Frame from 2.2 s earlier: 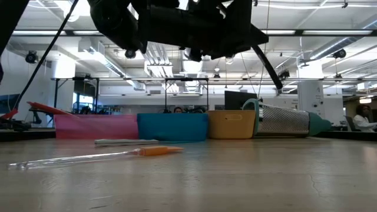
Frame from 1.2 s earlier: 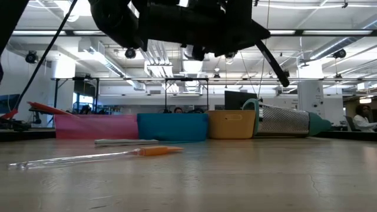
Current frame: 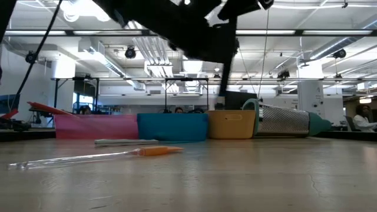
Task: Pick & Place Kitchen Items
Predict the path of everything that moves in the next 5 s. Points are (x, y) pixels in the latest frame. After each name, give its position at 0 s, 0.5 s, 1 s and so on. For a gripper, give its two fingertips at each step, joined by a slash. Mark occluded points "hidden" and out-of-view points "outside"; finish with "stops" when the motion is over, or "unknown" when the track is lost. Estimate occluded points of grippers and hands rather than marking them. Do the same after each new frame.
black slotted spoon: (231, 40) (165, 24) (114, 34) (98, 73) (91, 88) (85, 103) (82, 108) (79, 113) stops
robot's left gripper: (228, 58)/(229, 58) (155, 36)/(156, 36) (89, 49)/(89, 50) (75, 78)/(75, 79) (70, 91)/(70, 91) (65, 99)/(65, 100) (66, 99)/(65, 101) (65, 86)/(66, 90) (65, 70)/(71, 68) (91, 54)/(93, 47) (90, 57)/(83, 50)
robot's right gripper: (220, 19)/(222, 20) (242, 42)/(244, 42) (246, 44)/(247, 44) (245, 43)/(246, 43) (244, 42)/(245, 41) (244, 42)/(245, 42) (244, 42)/(245, 42) (244, 42)/(245, 42) (244, 42)/(245, 42) (243, 41)/(243, 41) (211, 35)/(211, 36)

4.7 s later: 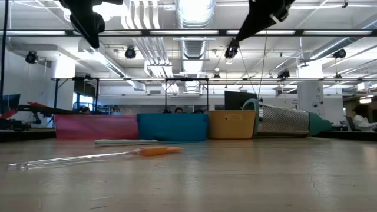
orange spatula with clear handle: (101, 157) (101, 157) (101, 157) (101, 157) (101, 157) (101, 157) (102, 156) (117, 153) stops
robot's left gripper: (96, 48)/(94, 39) (86, 61)/(79, 55) (107, 75)/(99, 73) (125, 122)/(114, 128) (143, 124)/(126, 127) (154, 134)/(136, 135) (158, 138)/(142, 141) (153, 154)/(140, 159) (145, 164)/(132, 170) (139, 157)/(135, 158) (144, 100)/(144, 100)
robot's right gripper: (239, 40)/(239, 40) (202, 50)/(202, 52) (233, 67)/(232, 68) (247, 61)/(245, 64) (251, 67)/(249, 68) (254, 69)/(251, 70) (254, 69)/(251, 70) (254, 69)/(251, 70) (253, 69)/(252, 70) (253, 69)/(252, 70) (256, 71)/(255, 72)

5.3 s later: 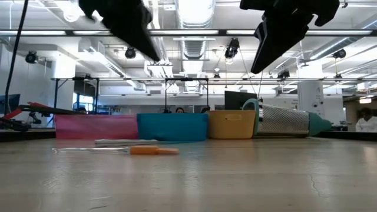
orange spatula with clear handle: (117, 150) (117, 150) (117, 150) (117, 150) (117, 150) (117, 150) (117, 149) (104, 150) (84, 153) (79, 155) (79, 155)
robot's left gripper: (157, 62)/(157, 62) (221, 77)/(221, 77) (243, 140)/(242, 141) (153, 95)/(152, 95) (145, 101)/(130, 102) (161, 133)/(135, 139) (157, 166)/(133, 173) (144, 169)/(137, 171) (142, 105)/(142, 105) (96, 29)/(96, 29) (119, 33)/(112, 32)
robot's right gripper: (256, 72)/(255, 72) (264, 66)/(263, 66) (281, 37)/(281, 38) (288, 54)/(288, 55) (282, 41)/(282, 42) stops

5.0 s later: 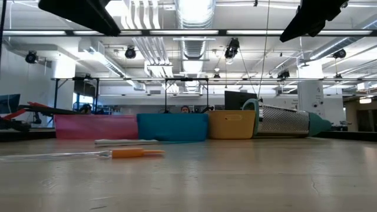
orange spatula with clear handle: (79, 155) (79, 155) (79, 154) (79, 152) (79, 150) (78, 149) (112, 132) (163, 106) (204, 71) (214, 53) (216, 50)
robot's left gripper: (119, 33)/(112, 32) (155, 82)/(135, 86) (161, 135)/(135, 147) (147, 158)/(137, 164) (133, 182)/(132, 182) (138, 166)/(138, 166) (161, 129)/(161, 129) (197, 88)/(197, 89) (223, 14)/(223, 14) (226, 2)/(226, 2) outside
robot's right gripper: (282, 40)/(282, 41) (281, 39)/(281, 40) (281, 39)/(281, 40) (281, 39)/(281, 40) (281, 39)/(281, 40) (281, 39)/(281, 40) (283, 43)/(282, 44) (280, 69)/(279, 70) (265, 69)/(264, 70) (235, 52)/(232, 58) (212, 52)/(213, 60)

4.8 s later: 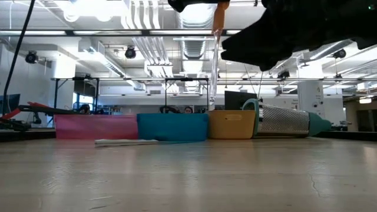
orange spatula with clear handle: (216, 50) (216, 50) (220, 51) (229, 52) (232, 64) (231, 86) (230, 107) (229, 113) (227, 118) (226, 120) hidden
robot's right gripper: (222, 49)/(221, 58) (203, 59)/(204, 62) (217, 68)/(217, 68) (230, 62)/(230, 62) (224, 70)/(224, 70) (223, 100)/(223, 100) (224, 107)/(224, 107) (228, 117)/(228, 117) (226, 124)/(226, 124) (227, 122)/(228, 122) (225, 120)/(228, 120)

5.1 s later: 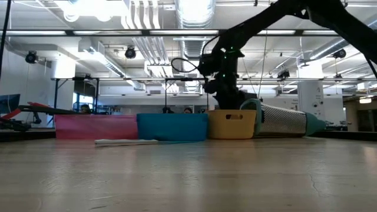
robot's left gripper: outside outside outside outside outside outside outside (142, 75)/(141, 78) (119, 114)/(120, 121) (112, 133)/(114, 140) (109, 148)/(112, 152)
robot's right gripper: (224, 117)/(227, 117) (221, 81)/(225, 83) (237, 47)/(238, 48) (260, 49)/(260, 49) (267, 61)/(267, 61) (267, 59)/(267, 59) (266, 59)/(266, 59) (261, 56)/(261, 56) stops

